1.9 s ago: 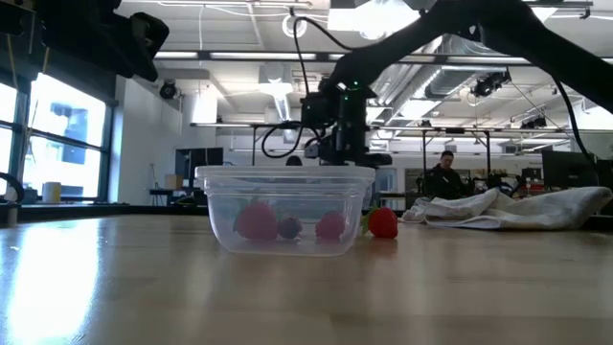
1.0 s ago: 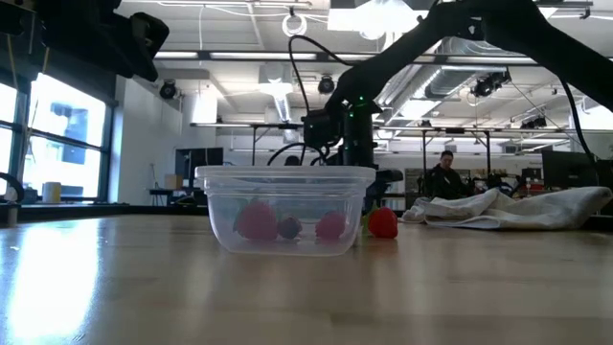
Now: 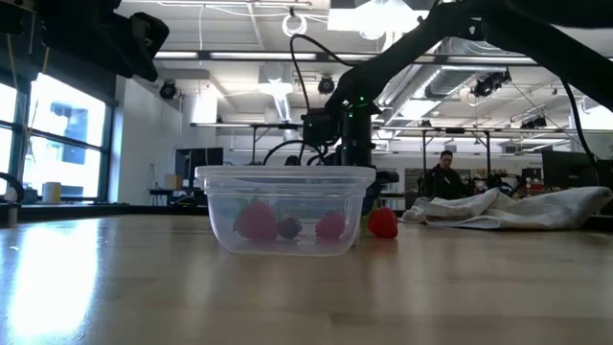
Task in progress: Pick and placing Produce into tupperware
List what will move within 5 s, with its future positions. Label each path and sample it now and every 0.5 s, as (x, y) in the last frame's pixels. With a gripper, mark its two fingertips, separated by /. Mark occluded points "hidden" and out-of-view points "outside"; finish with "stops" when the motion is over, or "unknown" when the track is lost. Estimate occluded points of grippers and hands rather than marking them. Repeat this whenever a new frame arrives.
pink raspberry: hidden hidden (329, 167) (327, 94) (331, 38) hidden (297, 132) (295, 163) (297, 190) (295, 196) (298, 207)
robot's right gripper: (346, 223)/(358, 223) (344, 220)/(355, 220) (317, 180)/(327, 182) (330, 106)/(341, 110) outside/(345, 3) outside (305, 114)/(307, 122) (297, 183)/(301, 186) (288, 197)/(293, 198) (294, 199)/(299, 201) (296, 215)/(300, 216)

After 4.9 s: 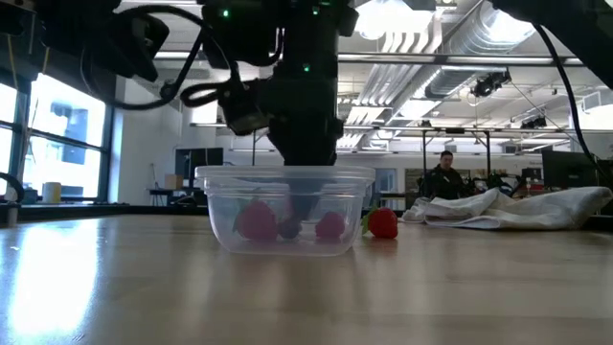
pink raspberry: (298, 207) (300, 209) (302, 211) (299, 214) (298, 215) (299, 215) (299, 217) (297, 222) stops
robot's right gripper: (299, 213)/(302, 214) (303, 217)/(306, 218) (304, 217)/(306, 219) (298, 222)/(301, 223) (297, 222)/(301, 223) (297, 222)/(301, 223) (300, 222)/(305, 223) (303, 223)/(310, 223) (304, 151)/(309, 161) (391, 68)/(388, 79) (493, 89)/(473, 95)

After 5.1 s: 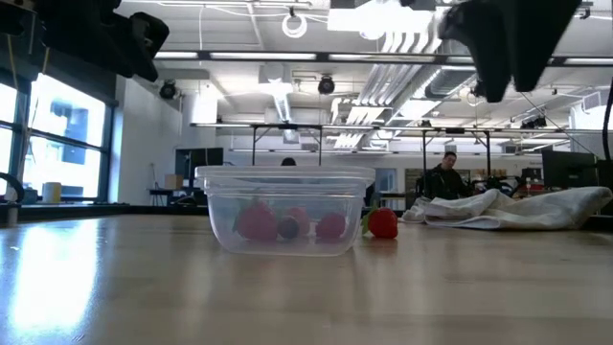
robot's right gripper: (514, 97)/(491, 105) (590, 79)/(563, 103) outside outside outside outside outside outside outside outside outside

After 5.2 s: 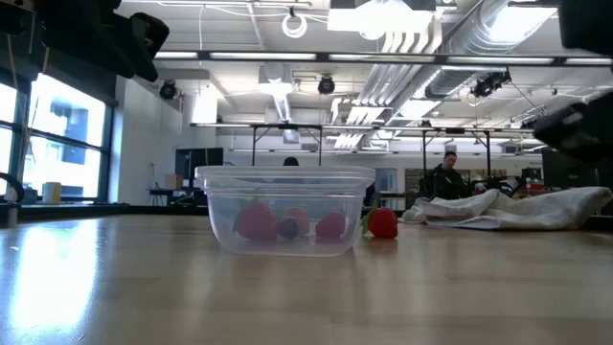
clear plastic container: (285, 209) (285, 209) (285, 209) (288, 209) (298, 209) (309, 209) (314, 209) stops
leafy red strawberry: hidden hidden hidden (329, 182) (329, 199) (330, 217) (331, 224) stops
large red strawberry: (256, 221) (256, 221) (256, 221) (257, 221) (264, 222) (271, 222) stops
robot's right gripper: outside outside/(430, 9) (304, 30)/(299, 55) (331, 200)/(323, 206) (328, 208)/(318, 213) (332, 233)/(321, 236) (334, 233)/(322, 236) (339, 194)/(327, 202) (337, 93)/(332, 109) (371, 113)/(386, 122) (380, 160)/(399, 162)

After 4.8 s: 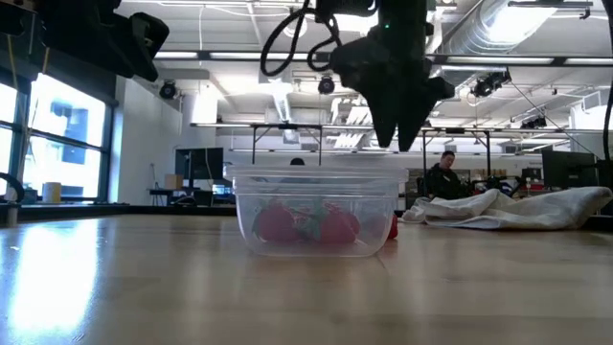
bright red strawberry: (381, 223) (381, 223) (381, 223) (381, 223) (381, 223) (381, 223) (381, 223) (381, 223) (381, 223) (385, 201) (368, 124)
robot's right gripper: (383, 146)/(401, 150) (384, 197)/(405, 201) (392, 193)/(415, 208) (380, 201)/(401, 218) (375, 210)/(395, 225) (370, 228)/(392, 245) (364, 226)/(388, 243) (363, 227)/(386, 242) (368, 231)/(385, 241) (381, 213)/(397, 223) (358, 98)/(369, 120)

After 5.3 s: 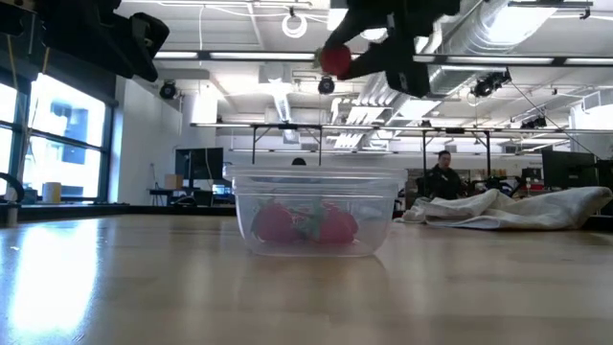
leafy red strawberry: (334, 226) (334, 226) (337, 226) (343, 225) (346, 225) stops
bright red strawberry: (333, 59) (332, 174) (334, 203) (344, 208) (346, 211) (341, 216) stops
large red strawberry: (275, 222) (275, 222) (281, 222) (290, 222) stops
robot's right gripper: (331, 47)/(340, 73) (320, 159)/(331, 172) (317, 201)/(327, 207) (331, 208)/(339, 211) (338, 211)/(346, 213) (336, 209)/(346, 212) (318, 130)/(328, 140) (377, 7)/(376, 23) outside outside outside

